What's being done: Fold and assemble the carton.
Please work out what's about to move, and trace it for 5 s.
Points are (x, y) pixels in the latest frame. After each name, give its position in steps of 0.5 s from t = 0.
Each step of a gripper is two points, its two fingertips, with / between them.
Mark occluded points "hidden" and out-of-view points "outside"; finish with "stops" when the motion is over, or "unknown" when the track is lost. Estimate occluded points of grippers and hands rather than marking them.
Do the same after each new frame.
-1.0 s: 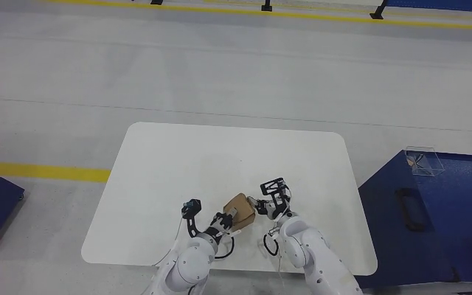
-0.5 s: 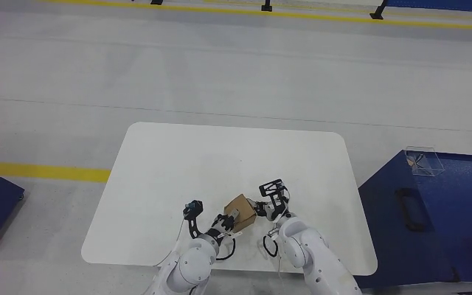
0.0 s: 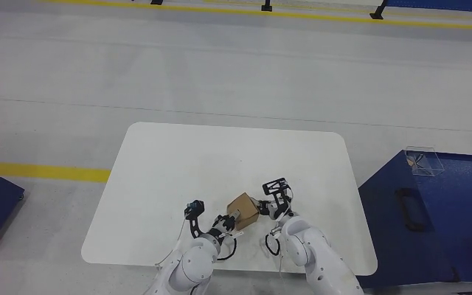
small brown cardboard carton: (243, 211) (244, 209) (243, 211) (242, 211) (242, 211) (242, 211) (242, 211) (242, 210) (240, 210) (233, 214) (232, 215)
robot's left gripper: (226, 220)/(238, 210) (226, 217)/(239, 207) (227, 216)/(240, 206) (228, 216)/(241, 206) (228, 217)/(240, 207) (228, 218)/(241, 208) (228, 219)/(241, 209) (220, 220)/(241, 202) (225, 212)/(252, 203) (208, 200)/(246, 217) (211, 202)/(245, 226)
robot's right gripper: (249, 199)/(283, 187) (253, 197)/(288, 186) (249, 199)/(283, 188) (250, 197)/(284, 185) (248, 200)/(281, 187) (249, 199)/(283, 187) (251, 194)/(285, 183) (248, 201)/(282, 188) (255, 193)/(288, 181) (230, 198)/(258, 177) (249, 186)/(280, 172)

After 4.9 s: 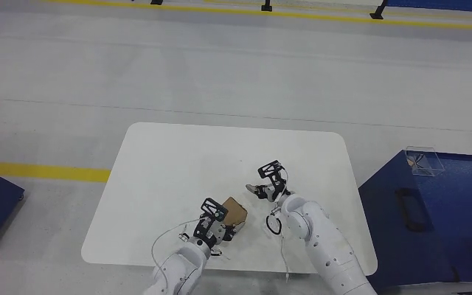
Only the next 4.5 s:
small brown cardboard carton: (232, 215) (234, 214) (241, 212) stops
robot's left gripper: (210, 201)/(245, 225) (218, 204)/(246, 225) (223, 203)/(243, 211) (231, 212)/(244, 204) (208, 191)/(237, 186) (244, 200)/(249, 202) (247, 202)/(247, 202) (246, 203)/(246, 203) (235, 193)/(237, 194) (217, 194)/(253, 202)
robot's right gripper: (246, 187)/(276, 172) (249, 186)/(281, 173) (263, 174)/(296, 167) (270, 173)/(304, 168) stops

